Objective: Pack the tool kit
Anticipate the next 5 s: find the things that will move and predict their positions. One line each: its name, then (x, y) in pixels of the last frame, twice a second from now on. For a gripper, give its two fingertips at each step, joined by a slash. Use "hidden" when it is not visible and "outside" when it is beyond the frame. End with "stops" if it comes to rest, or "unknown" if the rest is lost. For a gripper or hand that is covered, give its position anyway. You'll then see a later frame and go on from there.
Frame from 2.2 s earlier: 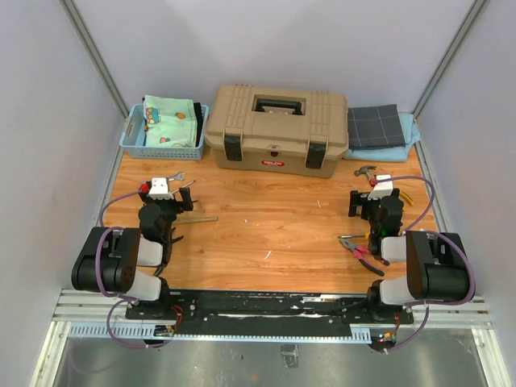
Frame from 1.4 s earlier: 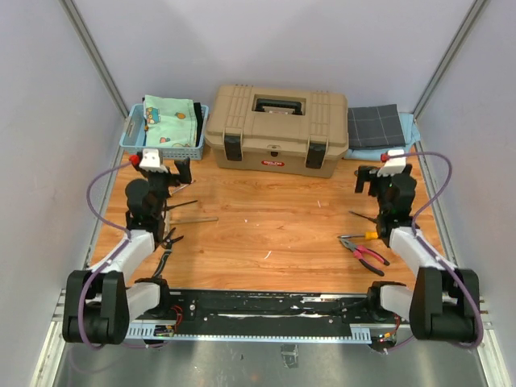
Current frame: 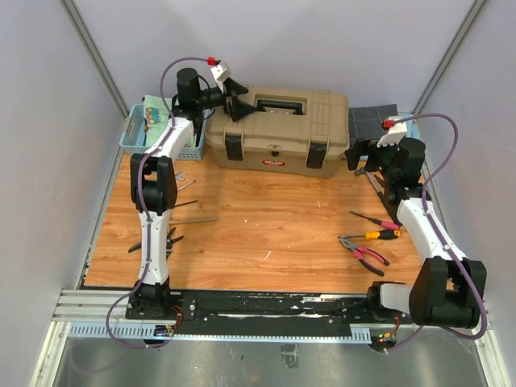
tan plastic toolbox: (277, 131) (277, 131) (277, 131) (278, 138) (278, 145) (278, 153) (259, 157) (251, 159) stops
robot's left gripper: (249, 91)/(257, 108) (255, 104)/(261, 124) (265, 85)/(271, 106) (268, 101)/(270, 105) (262, 111)/(265, 115) (260, 129)/(265, 130) (235, 138)/(245, 137) (224, 113)/(246, 116) (275, 120)/(295, 130) (257, 121)/(280, 130) (258, 123)/(284, 132)
robot's right gripper: (346, 151)/(373, 148) (346, 156)/(372, 153) (348, 157)/(375, 153) (348, 158)/(376, 154) (349, 162)/(377, 158) (340, 174)/(366, 170) (337, 179)/(361, 175) (334, 182)/(358, 178) (332, 183)/(356, 180) (331, 183)/(355, 181) (322, 177)/(343, 177)

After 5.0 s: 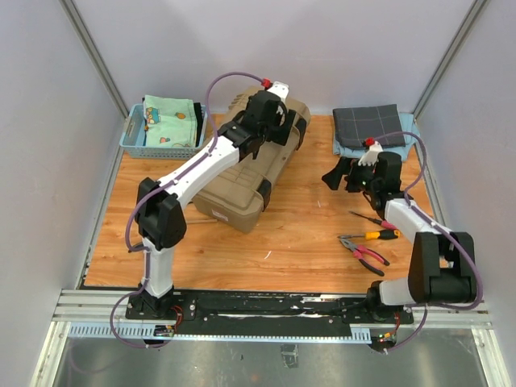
tan plastic toolbox: (251, 159) (249, 159) (242, 163) (236, 165) (235, 165) (235, 166) (235, 166) (234, 166) (233, 166) (233, 164) (231, 162)
robot's left gripper: (258, 123)/(283, 131) (260, 126)/(285, 134) (252, 129)/(277, 138) (242, 123)/(268, 135) (231, 130)/(257, 143) (239, 136)/(264, 145) (242, 140)/(266, 149) (242, 140)/(266, 149) (241, 139)/(266, 148) stops
robot's right gripper: (323, 177)/(344, 178) (313, 151)/(327, 155) (309, 141)/(318, 146) (304, 147)/(314, 152) (299, 145)/(310, 147) (296, 136)/(307, 137) (292, 144)/(299, 148) (288, 141)/(290, 147) (286, 134)/(287, 140) (283, 136)/(282, 142) (280, 133)/(279, 139)

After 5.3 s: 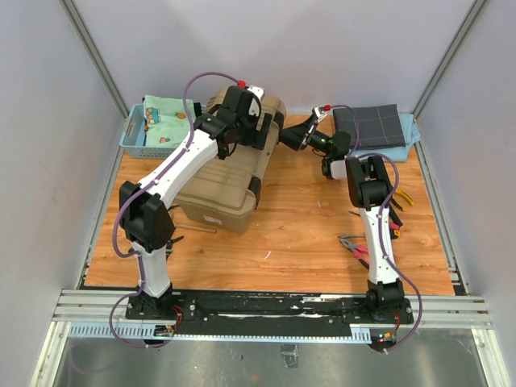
tan plastic toolbox: (231, 160) (231, 160) (231, 159) (231, 157) (231, 156) (231, 155) (235, 155) (239, 155) (240, 156) (242, 156) (245, 151)
robot's left gripper: (240, 137)/(264, 144) (240, 136)/(264, 143) (240, 136)/(264, 144) (240, 134)/(264, 141) (240, 134)/(264, 141) (241, 134)/(265, 141) (243, 133)/(267, 142) (248, 134)/(272, 143) stops
robot's right gripper: (279, 132)/(277, 138) (277, 137)/(277, 141) (277, 136)/(276, 141) (276, 131)/(273, 134) (276, 129)/(273, 133) (278, 130)/(277, 133) (282, 131)/(282, 134) (288, 133)/(289, 137) (295, 130)/(296, 135) (304, 119)/(305, 123) (305, 126)/(310, 129)

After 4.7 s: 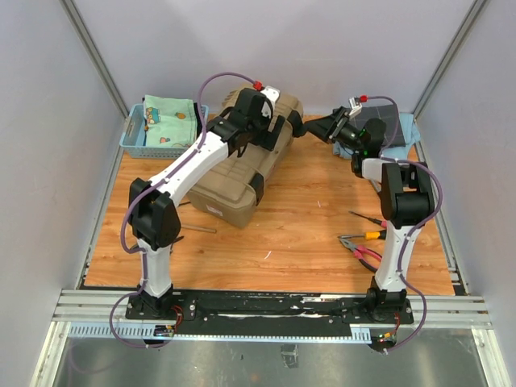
tan plastic toolbox: (244, 156) (245, 147) (247, 140) (248, 145) (248, 151) (251, 148) (252, 140) (250, 139) (248, 139) stops
robot's left gripper: (250, 133)/(273, 143) (253, 126)/(276, 136) (257, 115)/(279, 124) (257, 116)/(280, 126) (253, 128)/(276, 140) (259, 114)/(283, 125) (242, 101)/(268, 107) (231, 104)/(257, 109) (228, 105)/(254, 110) stops
robot's right gripper: (304, 123)/(306, 127) (306, 124)/(313, 125) (297, 149)/(306, 150) (277, 173)/(286, 173) (260, 186)/(267, 186) (262, 188)/(272, 187) (264, 188)/(276, 186) (262, 191)/(271, 193) (265, 177)/(273, 178) (264, 170)/(270, 172) (260, 168)/(265, 173)

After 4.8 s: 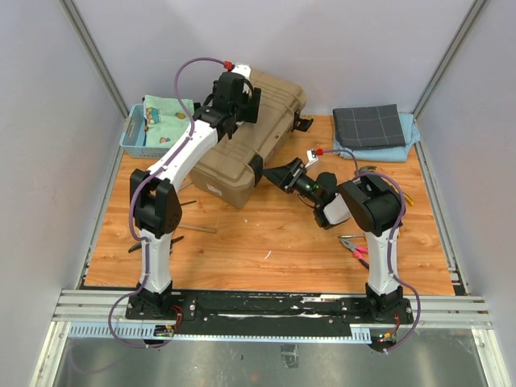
robot's left gripper: (225, 105)/(251, 109) (226, 102)/(252, 105) (204, 99)/(232, 104) (189, 121)/(217, 126) (190, 120)/(218, 124) (193, 120)/(220, 123) (194, 120)/(221, 123) (195, 119)/(222, 122) (193, 118)/(220, 121) (195, 117)/(222, 121) (229, 100)/(253, 109)
robot's right gripper: (262, 171)/(267, 176) (260, 168)/(265, 173) (266, 173)/(271, 177) (256, 176)/(262, 179) (247, 179)/(253, 183) (240, 175)/(245, 176) (238, 178)/(245, 176) (242, 179)/(250, 176) (247, 179)/(254, 171) (262, 174)/(270, 167) (267, 177)/(275, 170)

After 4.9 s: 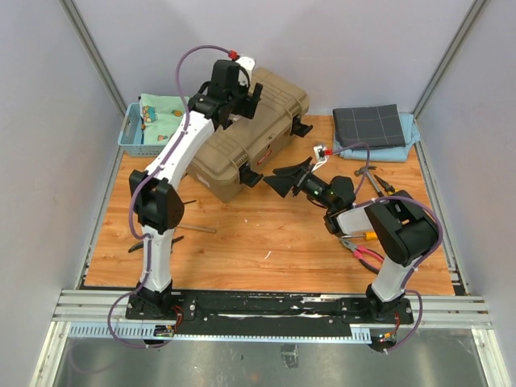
robot's left gripper: (225, 96)/(251, 105) (233, 104)/(257, 114) (238, 107)/(261, 117) (245, 114)/(267, 124) (233, 110)/(257, 119) (209, 110)/(236, 118) (210, 121)/(236, 129) (211, 125)/(237, 134) (208, 129)/(234, 139) (212, 140)/(236, 154) (228, 150)/(248, 170)
robot's right gripper: (265, 177)/(273, 170) (282, 171)/(292, 164) (288, 173)/(297, 168) (296, 164)/(306, 161) (287, 133)/(300, 127) (274, 134)/(286, 125) (283, 119)/(294, 113) (288, 112)/(291, 109) stops

